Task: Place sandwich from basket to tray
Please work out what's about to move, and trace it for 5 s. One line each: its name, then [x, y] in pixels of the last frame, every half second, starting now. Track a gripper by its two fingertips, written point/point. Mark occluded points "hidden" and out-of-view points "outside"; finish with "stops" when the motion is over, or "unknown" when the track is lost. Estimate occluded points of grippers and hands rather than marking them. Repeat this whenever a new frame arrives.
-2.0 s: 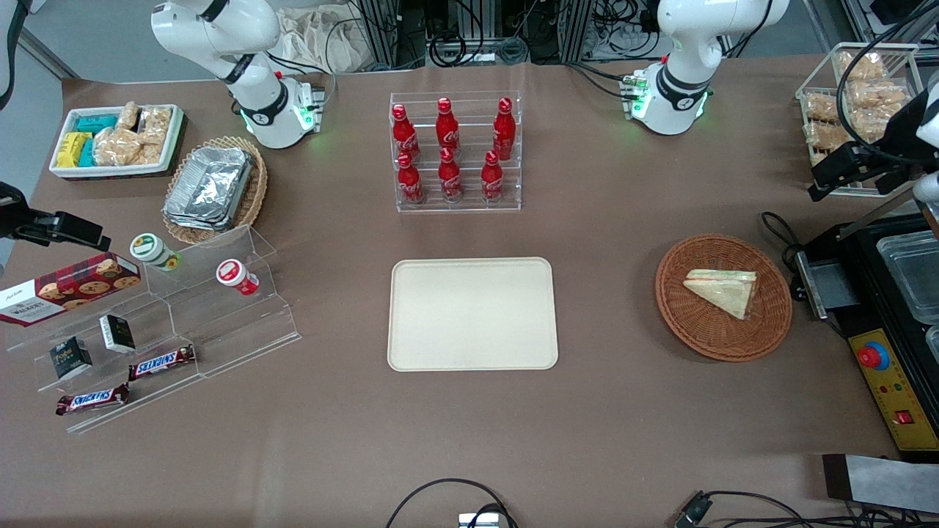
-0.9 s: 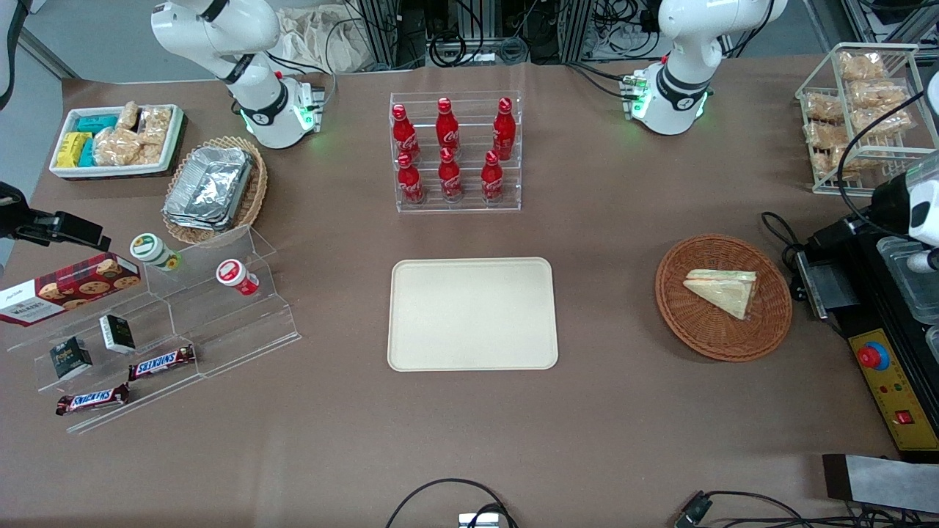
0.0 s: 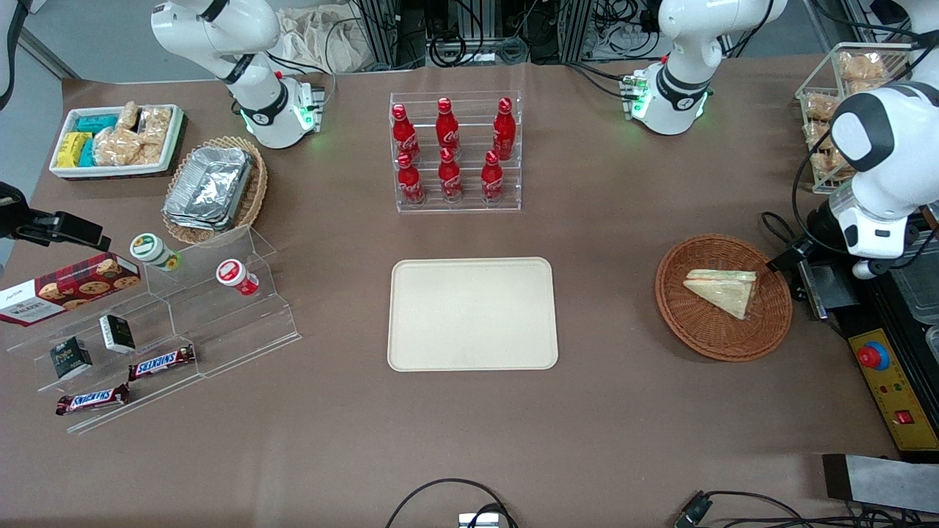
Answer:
triangular wrapped sandwich: [725, 290] [725, 290] [724, 291] [721, 292] [718, 294] [716, 295] [716, 297] [714, 291] [711, 283] [688, 278] [638, 279]
gripper: [772, 266]/[799, 241] [758, 280]/[778, 254] [744, 298]/[759, 271] [735, 304]/[749, 277] [728, 306]/[743, 279] [725, 301]/[732, 289] [726, 302]/[733, 292] [733, 292]/[744, 284] [736, 283]/[752, 276] [687, 279]/[705, 274] [636, 275]/[655, 273]

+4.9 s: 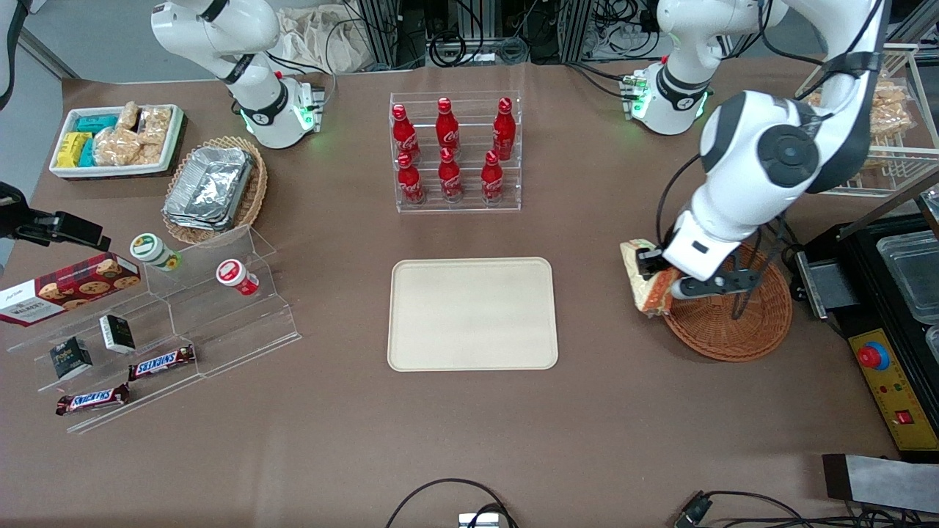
triangular wrapped sandwich: [647, 277] [604, 284] [560, 290] [538, 295] [527, 296] stops
gripper: [646, 276]/[665, 273] [592, 273]/[611, 272] [553, 278]/[571, 278] [529, 285]/[546, 286] [518, 294]/[534, 294] [516, 296]/[535, 297] [505, 295]/[544, 295] [517, 308]/[558, 306] [562, 326]/[606, 319] [616, 347]/[663, 332] [648, 354]/[695, 338]

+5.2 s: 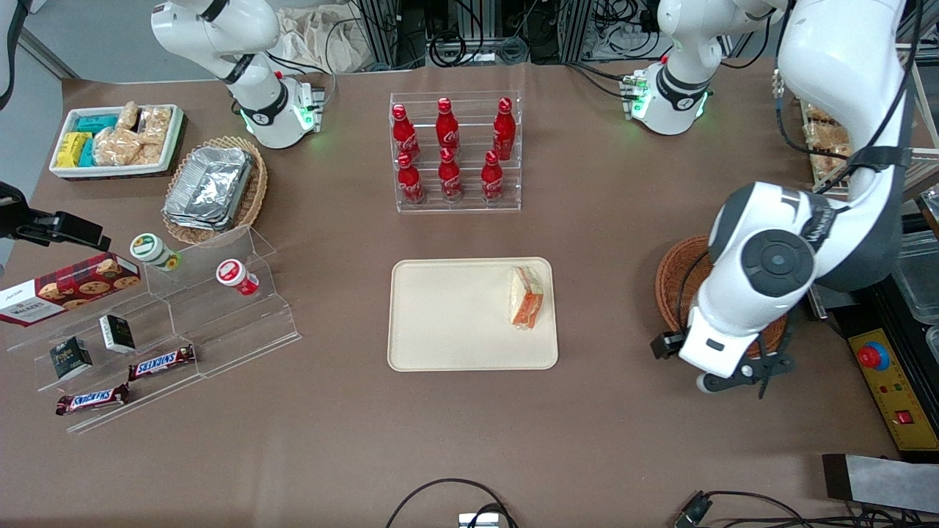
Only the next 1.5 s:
gripper: [665, 354]/[714, 339] [729, 334]/[783, 325] [795, 294]/[856, 292] [835, 239]/[904, 238]

